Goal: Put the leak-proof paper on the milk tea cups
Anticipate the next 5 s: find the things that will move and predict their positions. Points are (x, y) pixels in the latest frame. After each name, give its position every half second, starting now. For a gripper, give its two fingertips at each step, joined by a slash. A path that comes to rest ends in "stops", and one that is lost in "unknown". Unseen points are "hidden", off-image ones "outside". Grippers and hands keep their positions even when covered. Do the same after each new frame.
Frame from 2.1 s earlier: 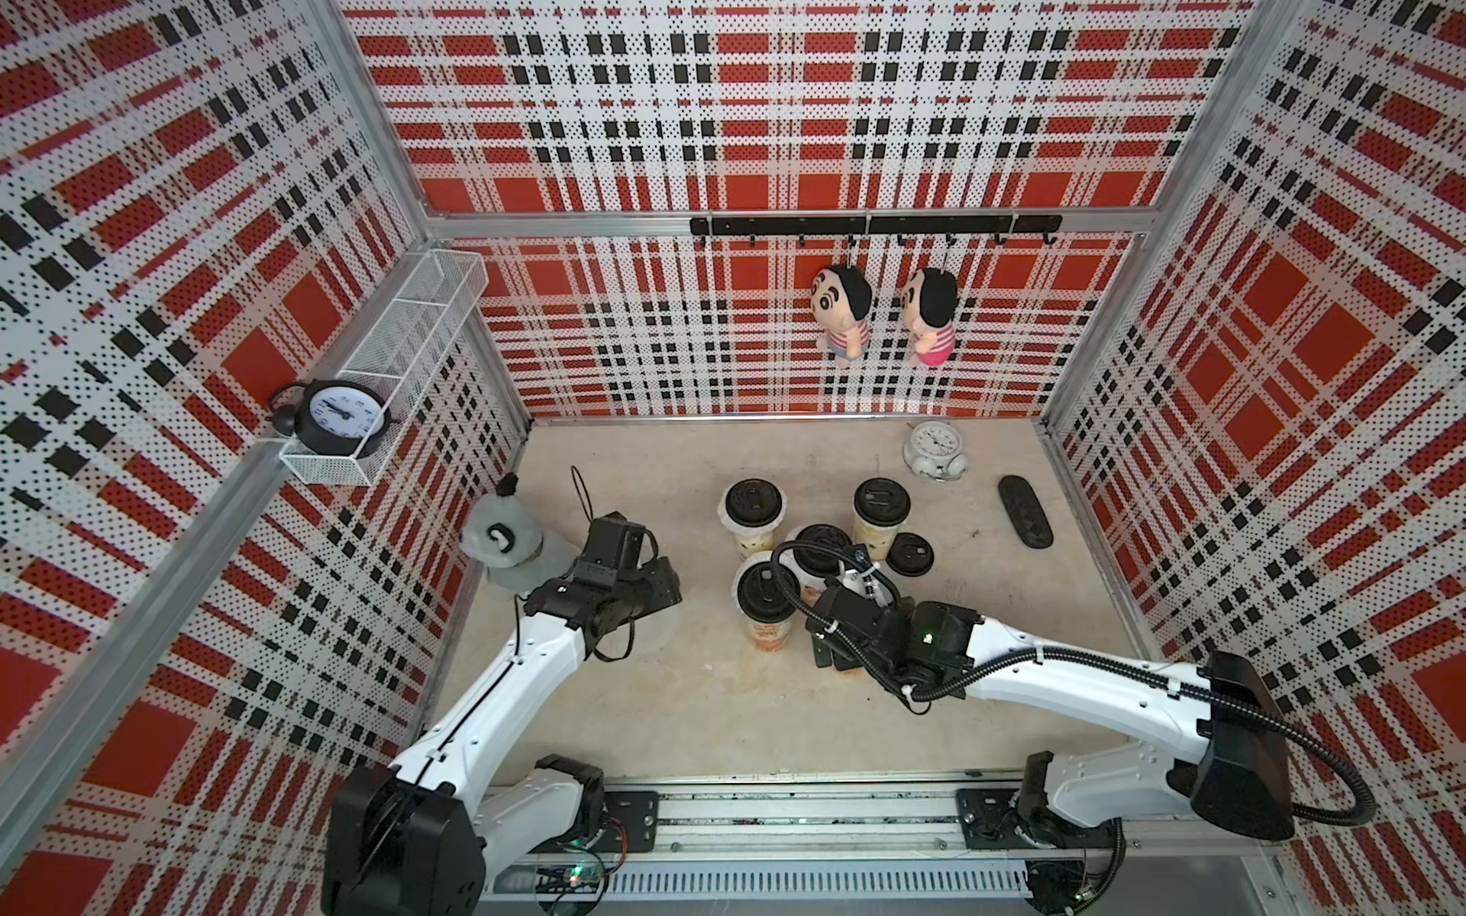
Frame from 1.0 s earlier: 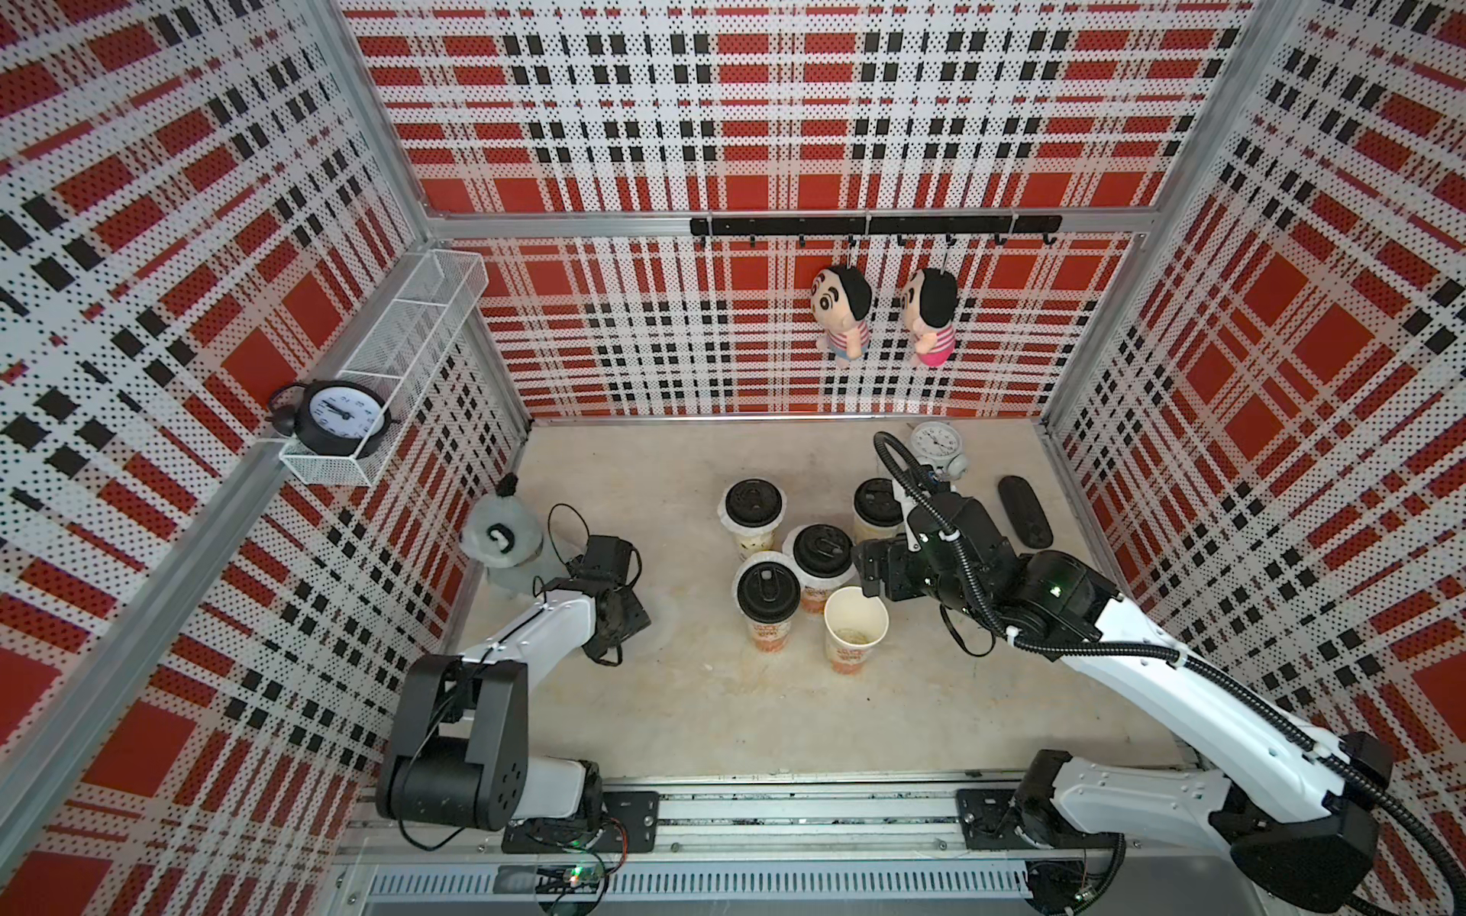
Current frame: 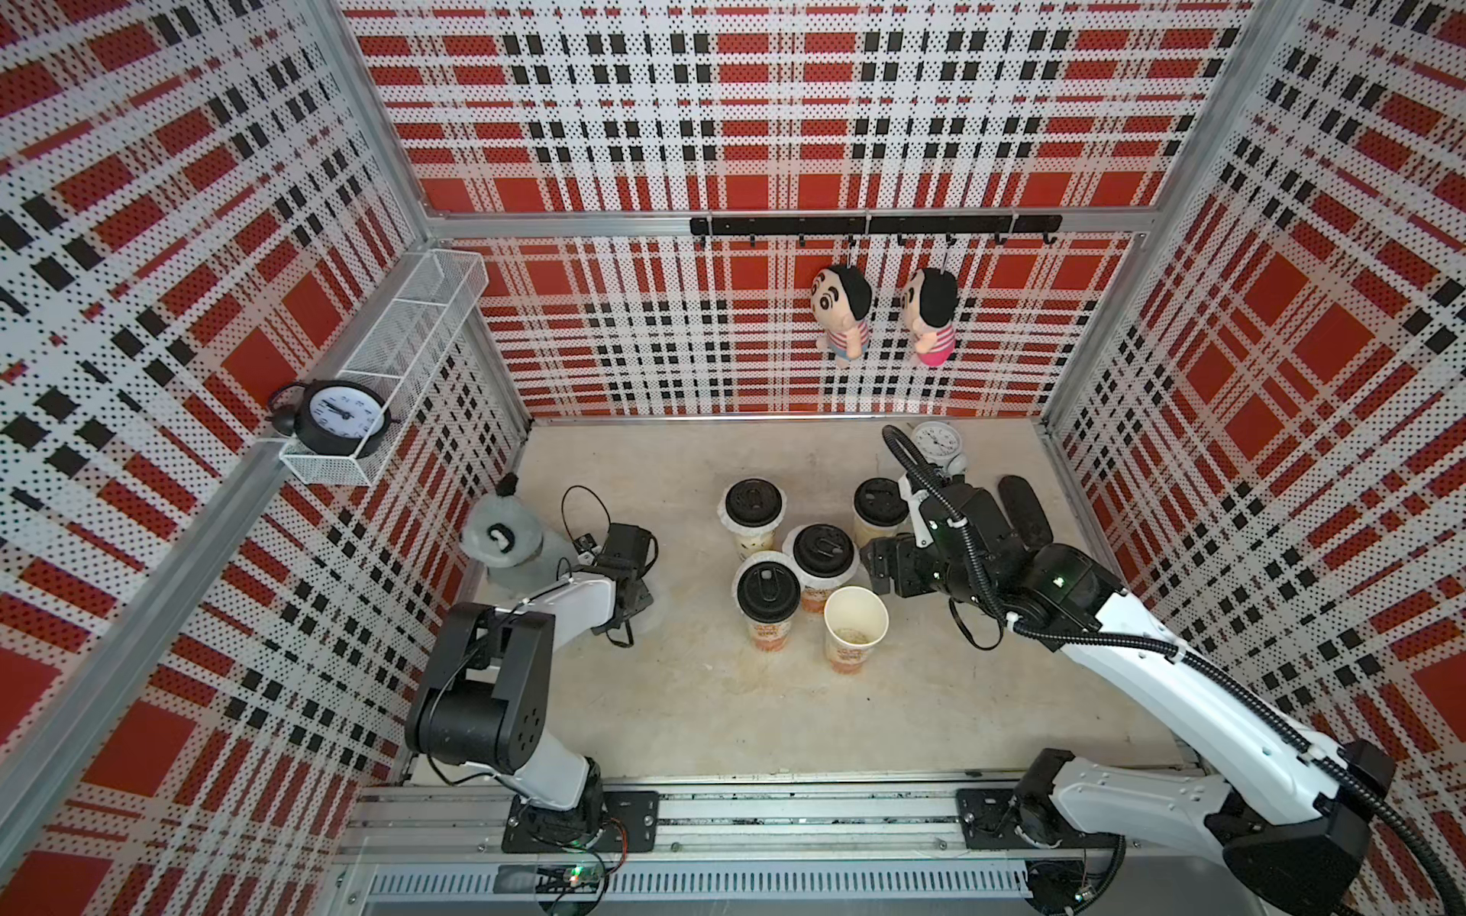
round translucent leak-proof paper: (632, 614) (634, 601) hidden (841, 595) (850, 627) (852, 631) (852, 626) stops
robot's left gripper: (608, 620)/(625, 610) (630, 606)/(632, 605) (623, 523)/(624, 522) (788, 549)/(790, 549) (849, 611)/(851, 612) (839, 607)/(841, 607) (831, 603)/(833, 603) stops
robot's right gripper: (864, 553)/(921, 544) (867, 553)/(924, 544) (893, 538)/(953, 537) (934, 507)/(991, 520) (941, 515)/(999, 527) (937, 519)/(994, 531) stops

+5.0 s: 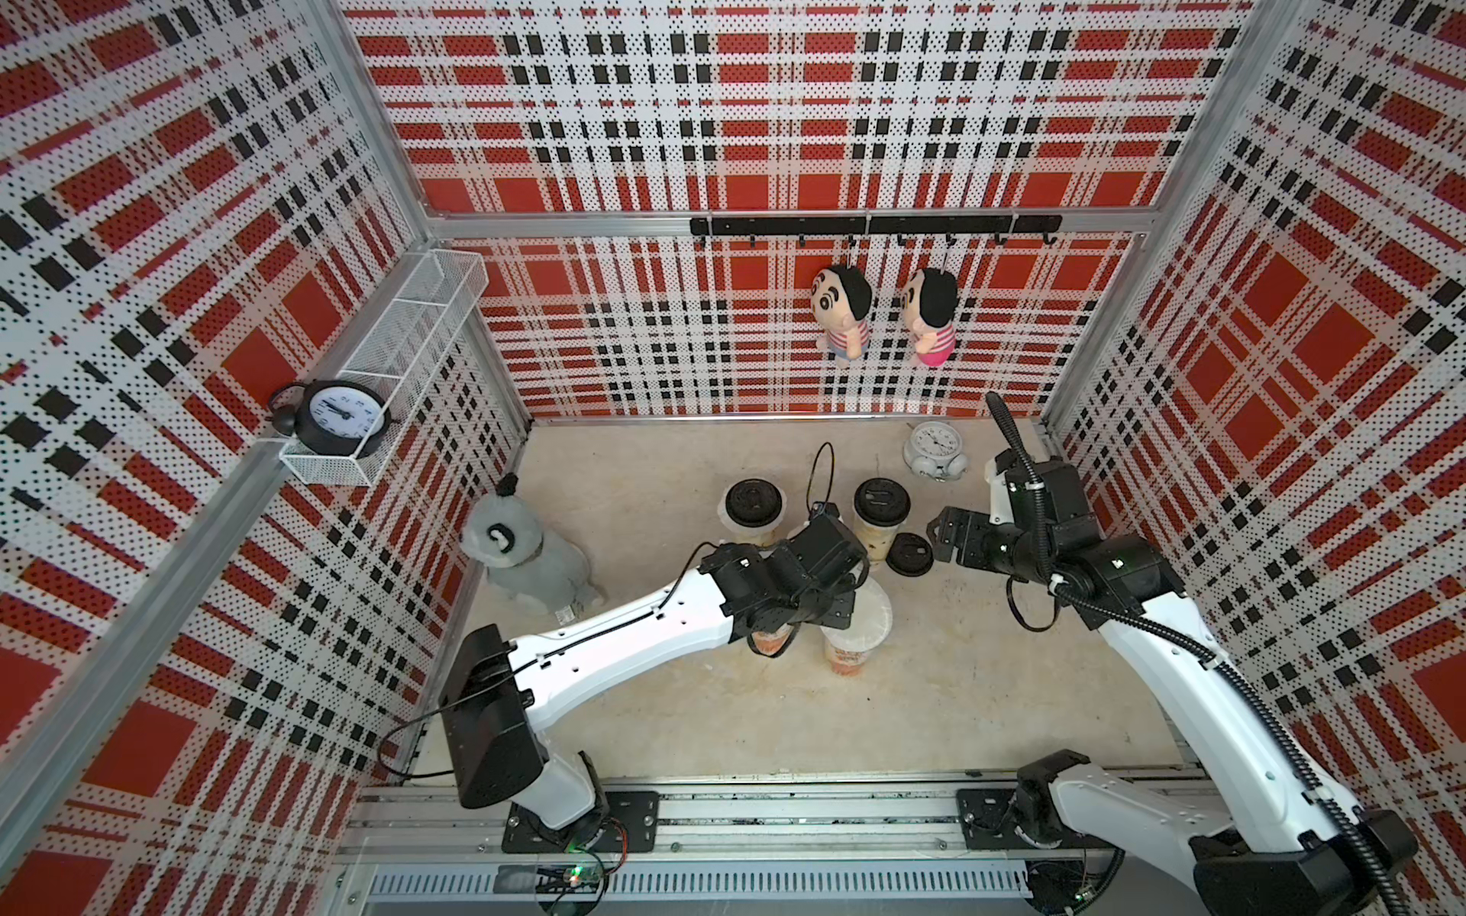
black cup lid: (909, 554) (909, 554) (909, 554) (909, 554) (909, 554) (909, 554) (911, 553) (925, 557) (947, 567) stops
robot's left gripper: (834, 594)/(839, 595) (827, 597)/(841, 600) (818, 599)/(844, 604) (819, 595)/(857, 602) (807, 582)/(847, 589) (749, 538)/(790, 538) (747, 540)/(787, 540) stops
robot's right gripper: (931, 528)/(988, 539) (931, 528)/(988, 539) (931, 527)/(988, 539) (929, 532)/(988, 544) (955, 553)/(1010, 573) (936, 556)/(979, 570) (927, 553)/(967, 567) (951, 558)/(993, 574) (953, 560)/(998, 575) (933, 556)/(980, 568) (932, 561)/(978, 572)

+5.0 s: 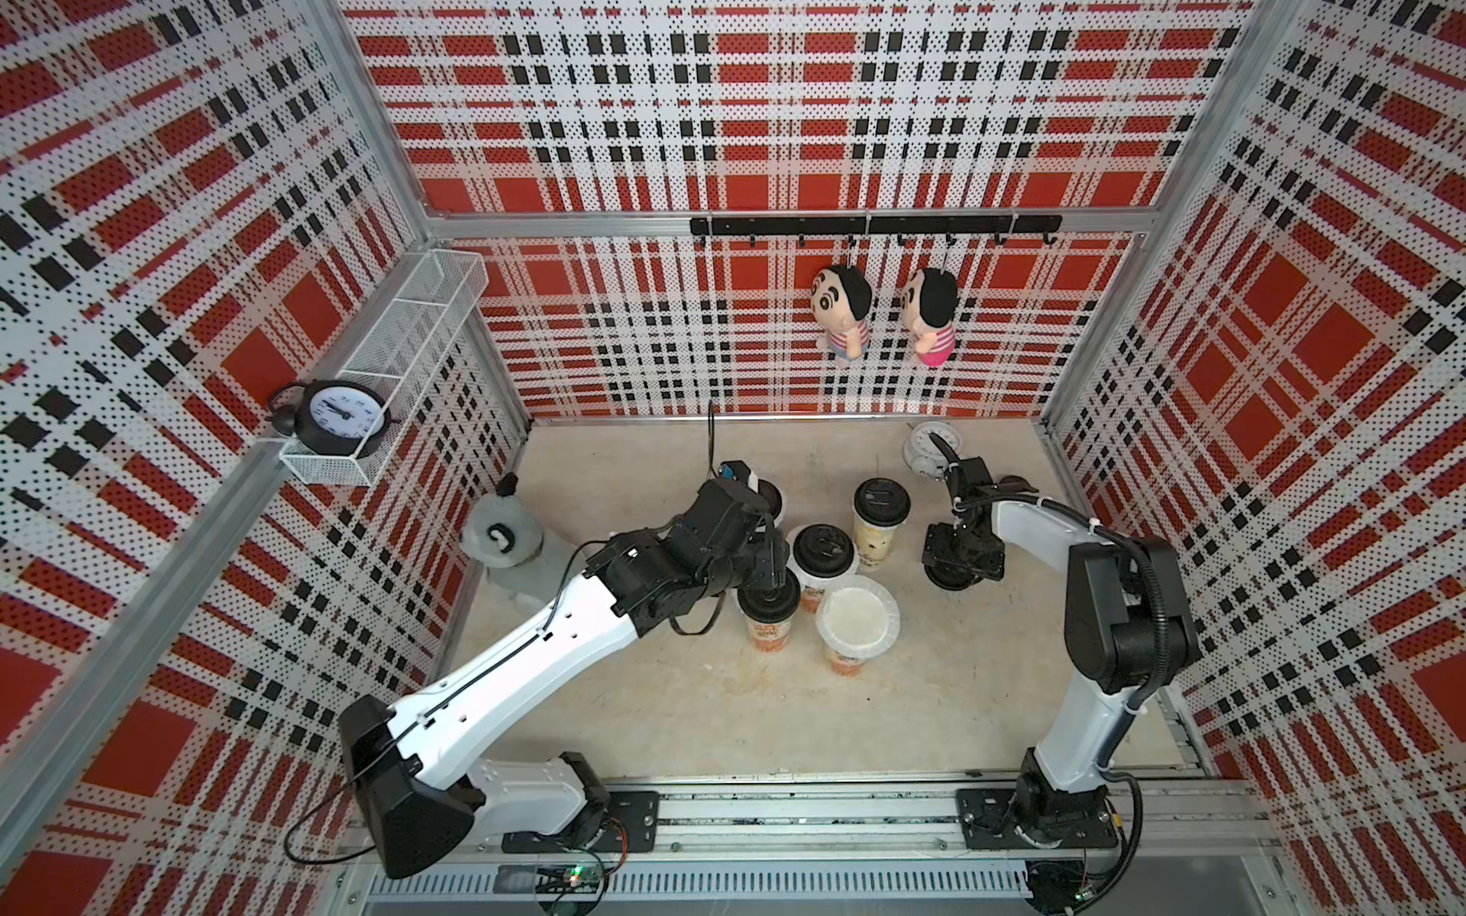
black cup lid: (948, 568) (948, 568) (954, 565) (954, 548) (905, 577) (868, 601) (859, 610) stops
robot's right gripper: (932, 561)/(978, 572) (931, 559)/(975, 570) (932, 560)/(972, 569) (947, 539)/(991, 548) (889, 577)/(938, 564) (852, 610)/(897, 591) (839, 619)/(882, 598) (839, 622)/(883, 601) (836, 625)/(880, 604) (832, 627)/(884, 602) (835, 595)/(894, 576)

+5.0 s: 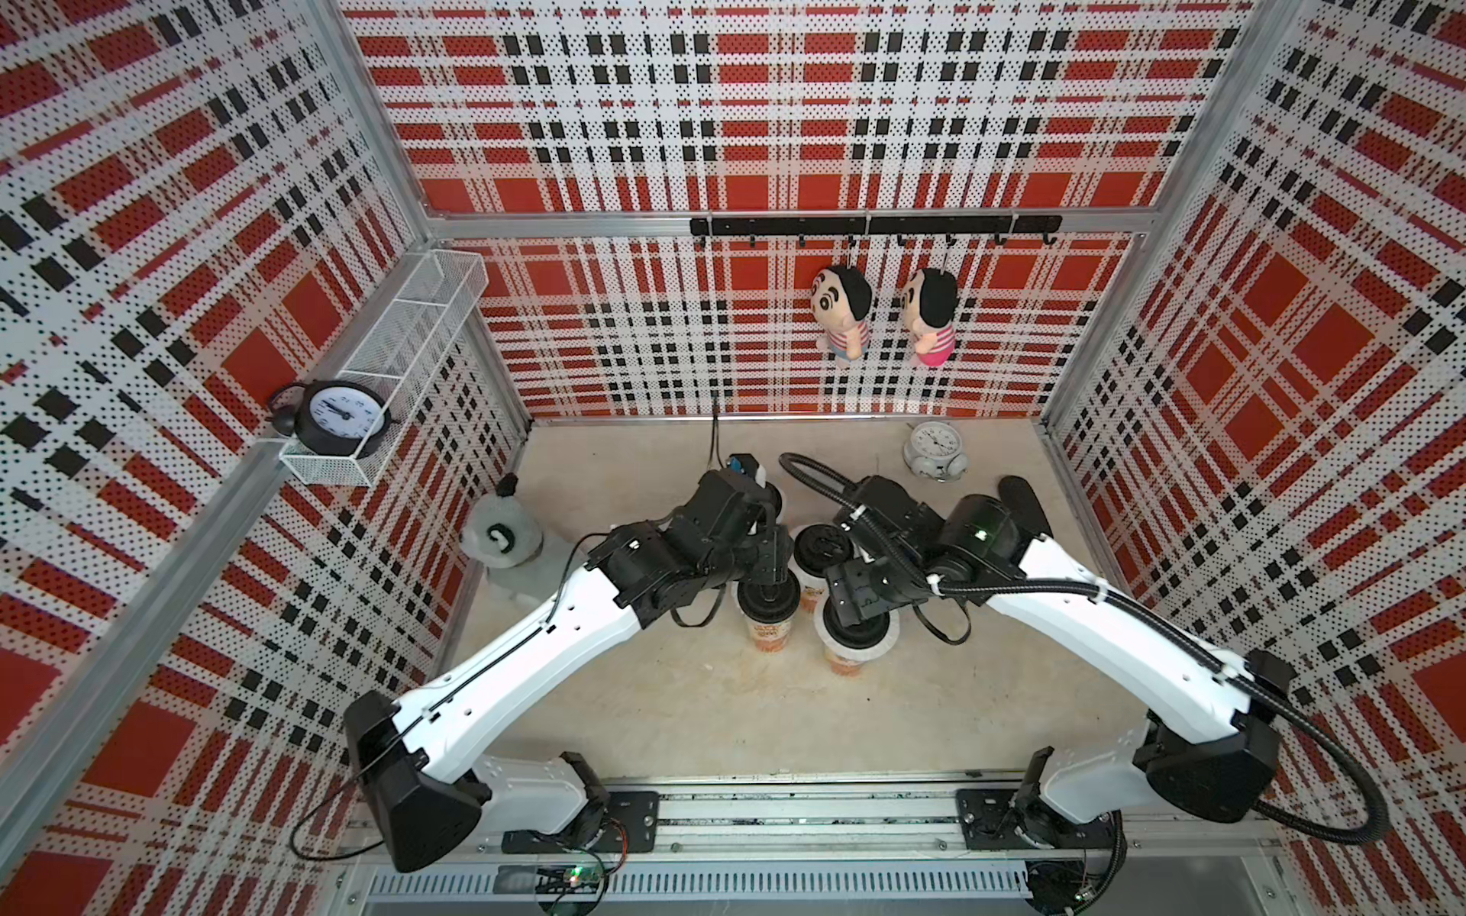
robot's left gripper: (753, 543)/(792, 546) (830, 570)/(867, 585) (826, 585)/(860, 601) (826, 586)/(859, 602) (825, 590)/(858, 606) stops
robot's right gripper: (835, 595)/(894, 576) (928, 572)/(986, 576) (928, 581)/(984, 585) (927, 584)/(982, 588) (925, 587)/(979, 590) (922, 590)/(976, 592) (900, 602)/(944, 604) (884, 607)/(919, 608) (883, 613)/(916, 615) (882, 614)/(913, 617) (894, 597)/(930, 598)

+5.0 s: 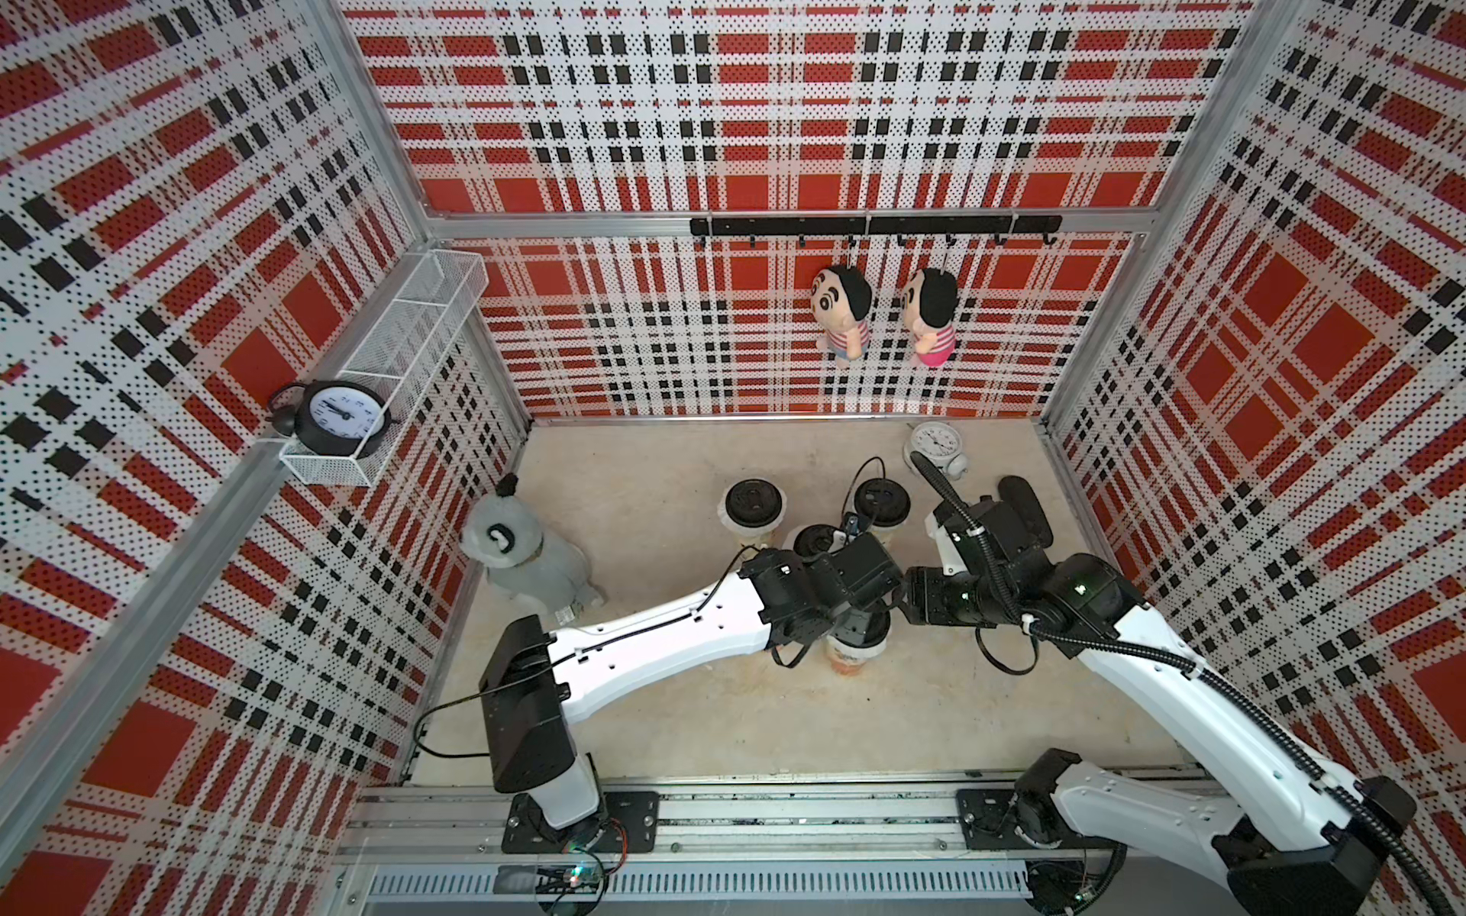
robot's left gripper: (824, 600)/(856, 612) (824, 600)/(857, 612) (825, 599)/(858, 611) (823, 605)/(845, 613) (817, 620)/(835, 625) (817, 621)/(833, 625) (817, 627)/(834, 629) (813, 635)/(829, 637) (815, 630)/(833, 631) (815, 593)/(836, 596) (788, 559)/(810, 561)
robot's right gripper: (894, 597)/(930, 598) (867, 601)/(901, 602) (861, 606)/(895, 608) (863, 606)/(896, 608) (863, 606)/(896, 608) (863, 607)/(896, 608) (863, 607)/(896, 608) (862, 611)/(894, 612) (862, 612)/(894, 613) (862, 612)/(894, 613) (869, 604)/(906, 605)

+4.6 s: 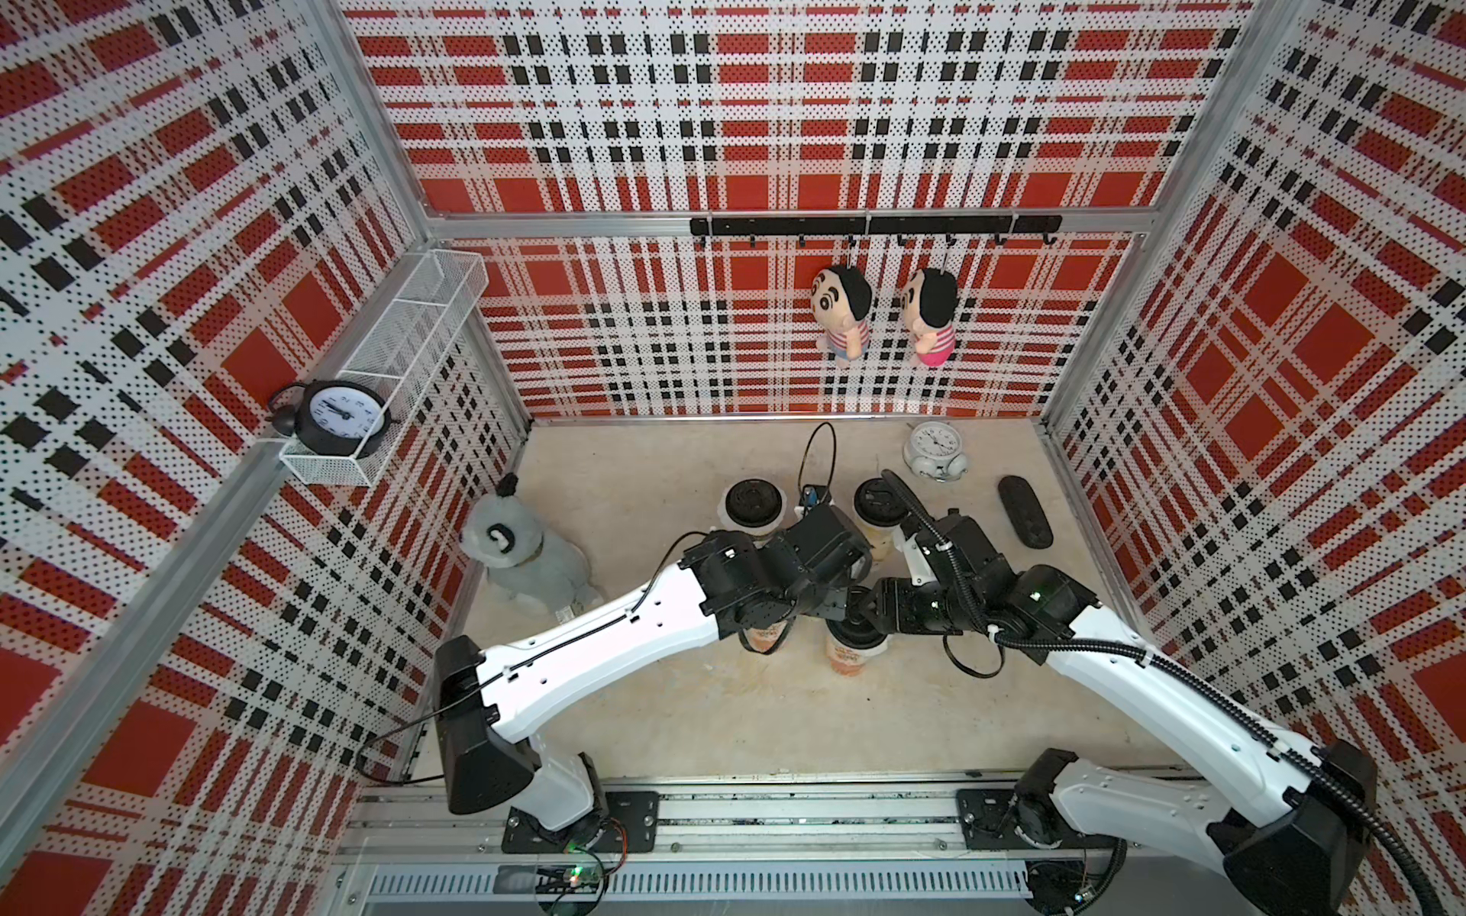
robot's left gripper: (816, 579)/(838, 583) (783, 561)/(804, 563) (769, 551)/(788, 552) (829, 589)/(847, 595) (844, 599)/(862, 605) stops
robot's right gripper: (862, 611)/(895, 612) (866, 598)/(904, 599) (860, 587)/(898, 588) (867, 600)/(905, 600) (868, 604)/(906, 605) (872, 601)/(910, 601) (890, 611)/(922, 613) (891, 629)/(918, 631) (887, 623)/(914, 626) (881, 626)/(907, 630) (882, 631)/(906, 638)

